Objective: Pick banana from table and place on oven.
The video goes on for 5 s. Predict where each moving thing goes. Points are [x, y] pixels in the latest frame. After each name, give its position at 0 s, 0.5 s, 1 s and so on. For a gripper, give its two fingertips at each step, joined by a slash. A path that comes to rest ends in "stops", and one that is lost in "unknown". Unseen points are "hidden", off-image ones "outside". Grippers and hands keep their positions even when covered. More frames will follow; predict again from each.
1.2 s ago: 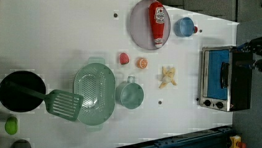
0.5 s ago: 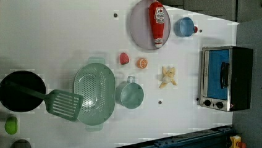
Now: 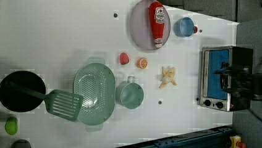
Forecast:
peeled toy banana: [168, 77] [168, 77] [168, 77] [168, 77] [168, 77] [179, 76] [200, 74] [223, 72] [245, 70] [253, 77] [248, 87]
black robot gripper: [214, 72]/[222, 90] [190, 71]/[198, 86] [172, 71]/[180, 84] [165, 74]/[172, 84] [164, 77]/[169, 83] [175, 76]/[180, 81] [197, 74]/[202, 79] [220, 72]/[225, 77] [242, 69]/[248, 75] [254, 76]/[259, 81] [255, 81]/[261, 93]

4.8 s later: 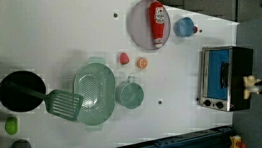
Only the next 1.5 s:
peeled toy banana: [251, 86] [246, 88] stops
black robot gripper: [254, 84]/[260, 90] [255, 79]/[261, 94] outside outside

